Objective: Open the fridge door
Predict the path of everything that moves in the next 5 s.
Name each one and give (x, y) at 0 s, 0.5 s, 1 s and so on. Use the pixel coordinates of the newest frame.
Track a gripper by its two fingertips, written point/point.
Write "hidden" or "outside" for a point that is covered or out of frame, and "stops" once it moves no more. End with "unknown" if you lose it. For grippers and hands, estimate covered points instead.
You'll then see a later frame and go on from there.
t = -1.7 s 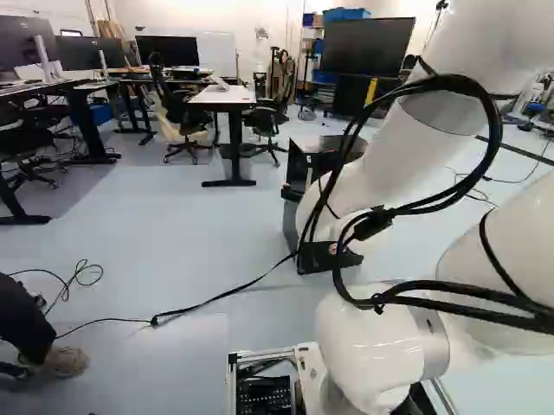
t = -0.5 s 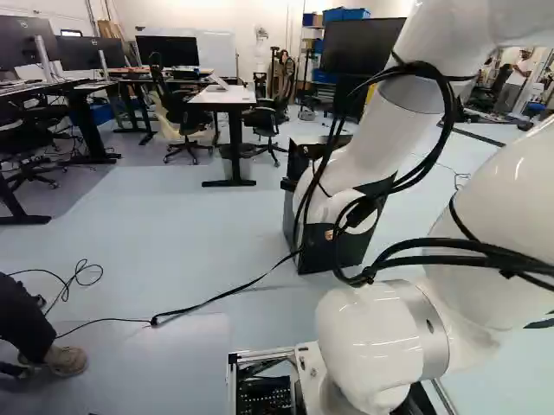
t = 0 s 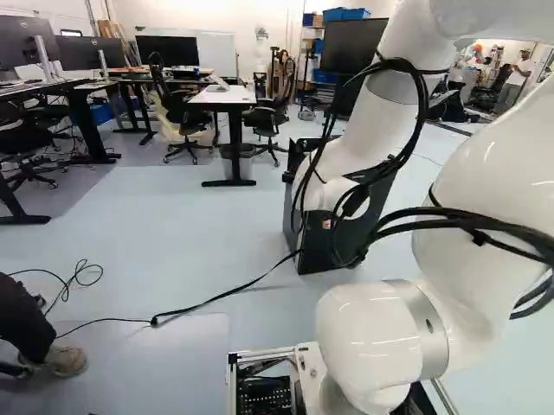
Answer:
robot gripper: (316, 152)/(351, 158) (314, 150)/(348, 159) (312, 149)/(345, 164) (310, 151)/(341, 170) (308, 155)/(336, 178) (307, 160)/(334, 185) (306, 165)/(333, 190) (304, 166)/(328, 190) (304, 166)/(326, 187) (306, 168)/(329, 188) (308, 170)/(332, 189)

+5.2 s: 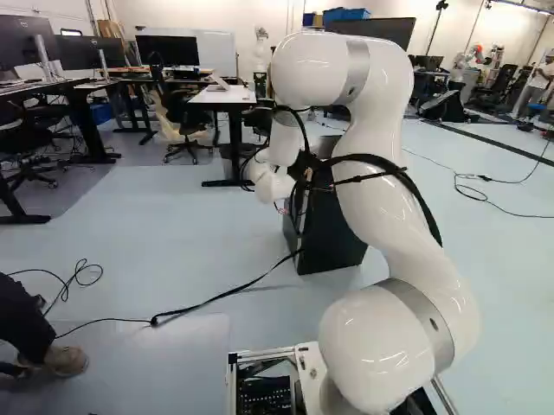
black mini fridge door: (344, 215) (344, 215) (344, 215) (344, 215) (344, 215) (347, 220) (356, 230) (367, 239) (375, 245) stops
black strap with cord: (227, 294) (227, 294) (227, 294) (227, 294) (227, 294) (227, 294) (230, 294) (237, 299) (241, 307) (243, 316) (243, 319)
robot gripper: (309, 171)/(332, 189) (309, 171)/(332, 189) (310, 171)/(333, 189) (310, 171)/(334, 189) (311, 171)/(335, 190) (321, 177)/(344, 199) (338, 191)/(361, 217) (354, 209)/(378, 241) (361, 219)/(387, 252) (364, 218)/(391, 250) (364, 209)/(391, 239)

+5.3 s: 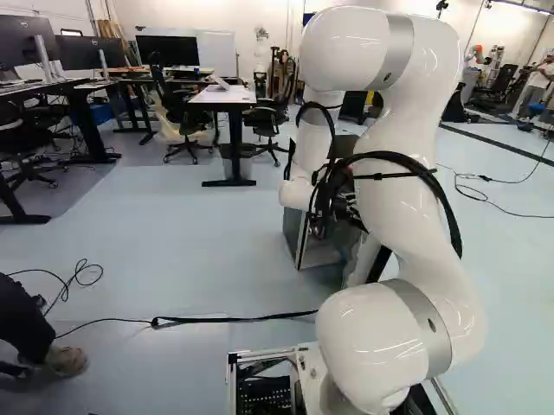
black mini fridge door: (378, 247) (382, 248) (387, 249) (398, 248) (407, 246) stops
black strap with cord: (243, 319) (244, 320) (246, 321) (251, 334) (255, 344) stops
robot gripper: (364, 202)/(390, 232) (373, 191)/(399, 217) (384, 182)/(410, 207) (403, 179)/(428, 203) (419, 177)/(443, 201) (422, 177)/(447, 200) (411, 179)/(436, 202) (399, 180)/(425, 204) (392, 179)/(419, 204) (388, 175)/(416, 198) (379, 169)/(409, 188)

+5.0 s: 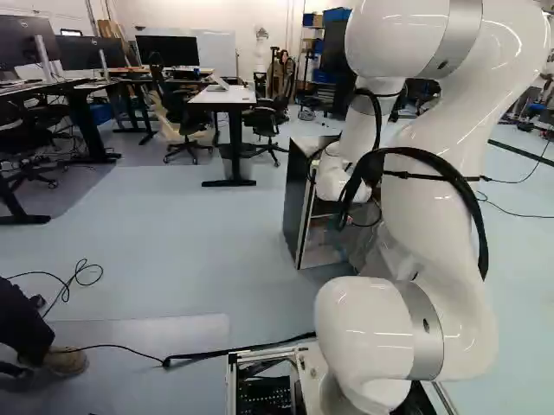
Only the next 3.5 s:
robot gripper: (379, 169)/(409, 188) (362, 163)/(395, 179) (345, 157)/(380, 169) (336, 157)/(371, 166) (328, 159)/(363, 166) (321, 160)/(356, 165) (319, 163)/(354, 167) (319, 164)/(353, 168)

